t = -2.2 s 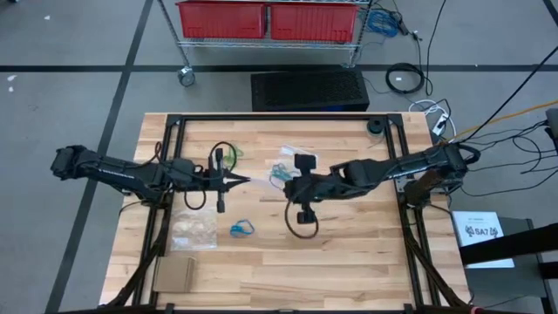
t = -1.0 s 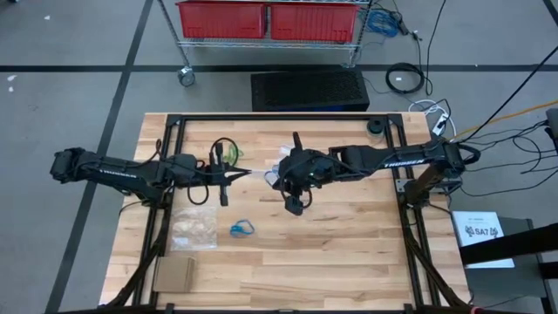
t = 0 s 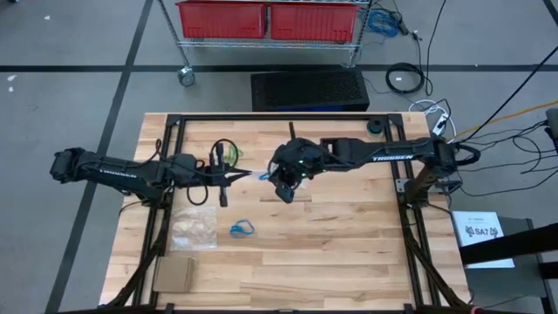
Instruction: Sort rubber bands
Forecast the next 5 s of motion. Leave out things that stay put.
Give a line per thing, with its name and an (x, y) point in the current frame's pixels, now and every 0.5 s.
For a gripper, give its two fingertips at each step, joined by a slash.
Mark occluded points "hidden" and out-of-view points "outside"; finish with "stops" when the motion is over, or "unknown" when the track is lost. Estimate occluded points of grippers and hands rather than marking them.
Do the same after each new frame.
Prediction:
robot's right gripper: (269, 180)/(269, 180) (270, 178)/(270, 178) (272, 178)/(272, 178) (269, 179)/(269, 179) (266, 180)/(266, 180) (264, 183)/(264, 183) (272, 174)/(272, 174) (283, 171)/(283, 171) (283, 172)/(283, 172) (274, 174)/(274, 174) (265, 176)/(265, 176)

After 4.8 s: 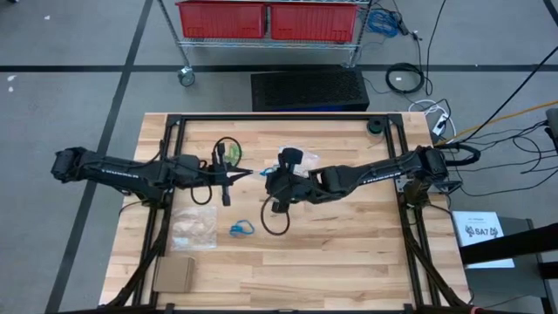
clear plastic zip bag: (270, 174) (274, 175) (277, 176) (284, 173) stops
blue rubber band: (269, 172) (269, 174) (269, 177) hidden hidden hidden hidden hidden (286, 175) stops
robot's left gripper: (252, 171)/(252, 171) (258, 172)/(258, 172) (259, 172)/(259, 172) (267, 168)/(267, 168) stops
robot's right gripper: (268, 174)/(268, 174) (265, 180)/(266, 178) (269, 191)/(271, 179) (276, 188)/(278, 176) (272, 194)/(276, 177) (266, 187)/(270, 172) (268, 186)/(272, 174) (316, 182)/(318, 174) (311, 191)/(311, 190) (302, 186)/(305, 176) (302, 178)/(303, 177)

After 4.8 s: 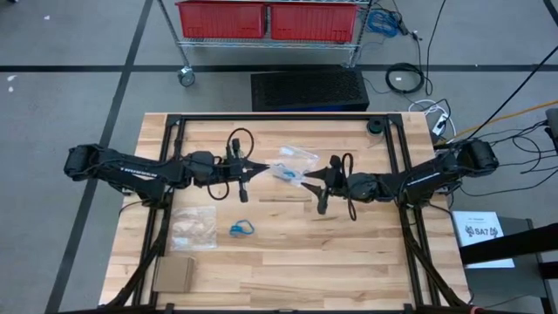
clear plastic zip bag: (286, 174) (285, 175) (283, 176) (282, 180) (283, 179) (285, 178) (287, 177) (287, 177) (287, 176) (279, 175) (274, 175)
blue rubber band: (288, 174) (286, 174) (283, 174) (282, 178) (283, 178) (284, 177) (286, 176) (286, 176) (285, 175) (279, 175) (276, 175)
robot's left gripper: (269, 166)/(269, 166) (269, 169)/(269, 169) (269, 174)/(269, 180) (269, 173)/(269, 182) (269, 176)/(269, 184) (268, 179)/(268, 184) (269, 177)/(269, 179) (268, 174)/(268, 174) (268, 171)/(268, 171) (259, 174)/(259, 174) (257, 167)/(257, 167)
robot's right gripper: (301, 182)/(304, 175) (305, 174)/(305, 174) (304, 173)/(304, 173) (302, 176)/(302, 176) (304, 175)/(304, 175) (309, 172)/(309, 172) (309, 172)/(309, 172) (309, 172)/(310, 170) (320, 181)/(324, 169) (297, 218)/(299, 206) (260, 236)/(263, 223)

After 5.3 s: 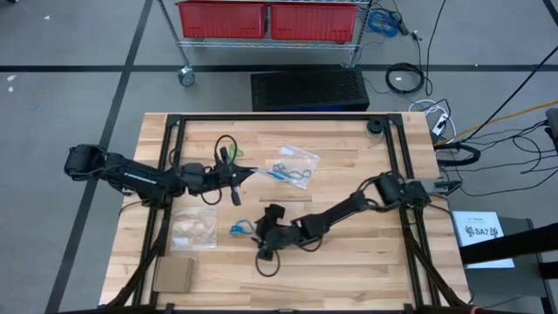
blue rubber band: (245, 227) (243, 225) (257, 216) (272, 186) (277, 173) (275, 173) (273, 173) hidden hidden hidden hidden
robot's right gripper: (252, 236)/(255, 222) (252, 228)/(252, 227) (259, 224)/(259, 224) (277, 173)/(277, 173) (280, 164)/(280, 164) (275, 172)/(275, 172) (272, 173)/(272, 173) (269, 169)/(270, 168) (264, 168)/(267, 161) (264, 179)/(267, 169) (267, 177)/(272, 167)

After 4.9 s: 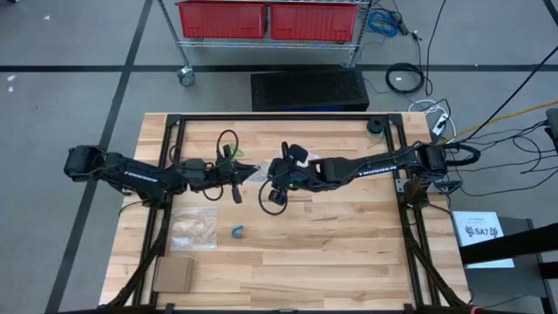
blue rubber band: hidden hidden hidden hidden (271, 173) (261, 172) (258, 174) stops
blue rubber band: hidden hidden hidden hidden (269, 174) (259, 173) (256, 174) stops
blue rubber band: (237, 231) (237, 231) (237, 231) (237, 231) (237, 231) (237, 231) (237, 231) (237, 231) (242, 222) (248, 212) (258, 183)
robot's left gripper: (260, 168)/(260, 168) (260, 168)/(260, 168) (260, 168)/(260, 168) (260, 168)/(260, 168) (259, 169)/(259, 169) (247, 165)/(247, 165) stops
robot's right gripper: (269, 176)/(273, 166) (267, 172)/(274, 161) (273, 172)/(274, 168) (281, 172)/(281, 171) (272, 210)/(273, 203) (245, 234)/(245, 221) (241, 227)/(242, 220) (241, 231)/(241, 222) (241, 229)/(241, 229) (248, 213)/(248, 213) (261, 175)/(261, 175)

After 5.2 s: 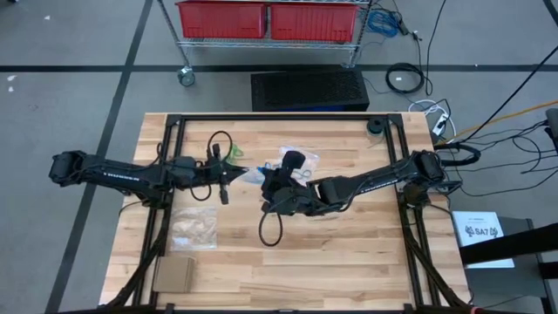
clear plastic zip bag: (259, 175) (259, 175) (257, 176) (254, 179) (256, 179) (254, 177) (250, 173) (249, 173) (251, 183) stops
blue rubber band: (260, 177) (259, 177) (258, 179) (257, 182) (258, 182) (255, 180) (251, 177) (250, 178) (252, 187) stops
blue rubber band: (258, 178) (258, 178) (256, 180) (254, 183) (255, 184) (252, 182) (248, 180) (248, 180) (249, 189) stops
blue rubber band: (262, 170) (261, 173) (260, 173) (259, 172) hidden (266, 214) hidden hidden (269, 175) (263, 180) (259, 183)
robot's right gripper: (264, 169)/(264, 169) (262, 174)/(262, 174) (259, 172)/(260, 170) (260, 174)/(261, 172) (267, 170)/(267, 170) (273, 205)/(274, 200) (268, 215)/(270, 205) (269, 207)/(269, 207) (274, 174)/(274, 174) (268, 176)/(268, 176) (257, 181)/(258, 178)

